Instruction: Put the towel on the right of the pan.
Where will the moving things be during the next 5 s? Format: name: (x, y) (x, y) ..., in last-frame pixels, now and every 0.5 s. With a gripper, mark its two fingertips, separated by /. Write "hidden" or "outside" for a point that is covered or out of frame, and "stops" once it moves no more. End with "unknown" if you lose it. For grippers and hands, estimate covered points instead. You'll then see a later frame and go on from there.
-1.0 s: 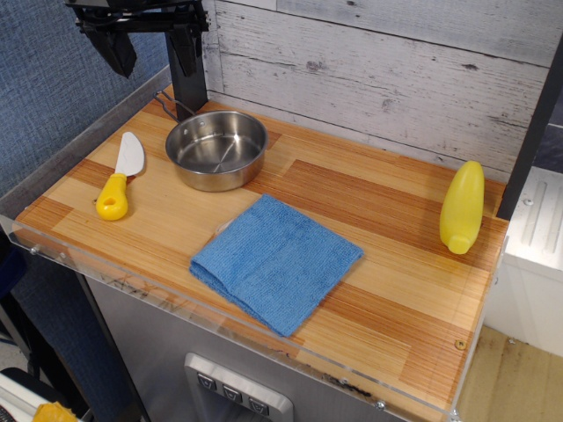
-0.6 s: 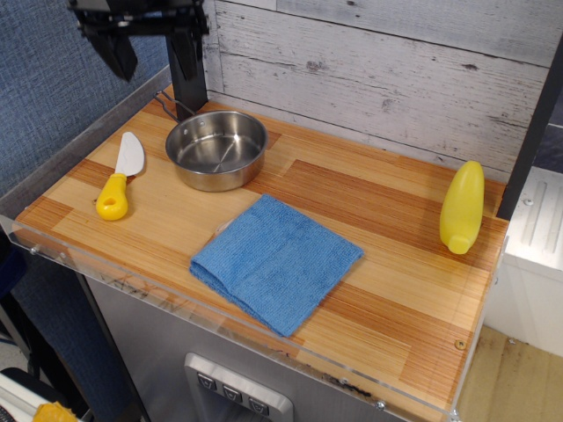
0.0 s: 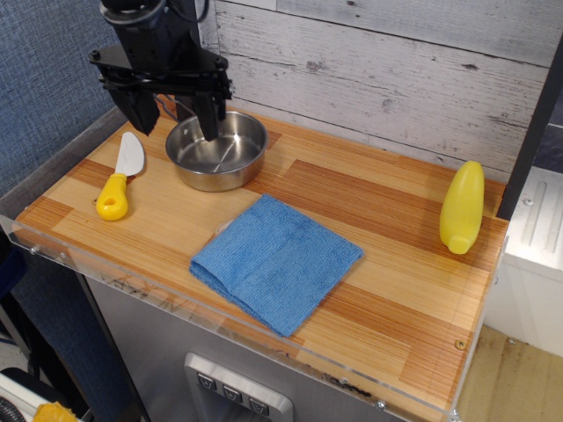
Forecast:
blue folded towel: (276, 263) (276, 263) (276, 263) (282, 257) (312, 229) (334, 188) (344, 167) (341, 166) (334, 167) stops
black robot gripper: (147, 134)/(211, 140) (166, 188)/(230, 205) (198, 249)/(259, 277) (228, 268)/(286, 297) (263, 239)/(319, 263) (289, 200)/(344, 217) (302, 178)/(355, 193) (300, 167)/(354, 180) (295, 152)/(353, 162) (292, 110)/(353, 115) (286, 47)/(350, 47)

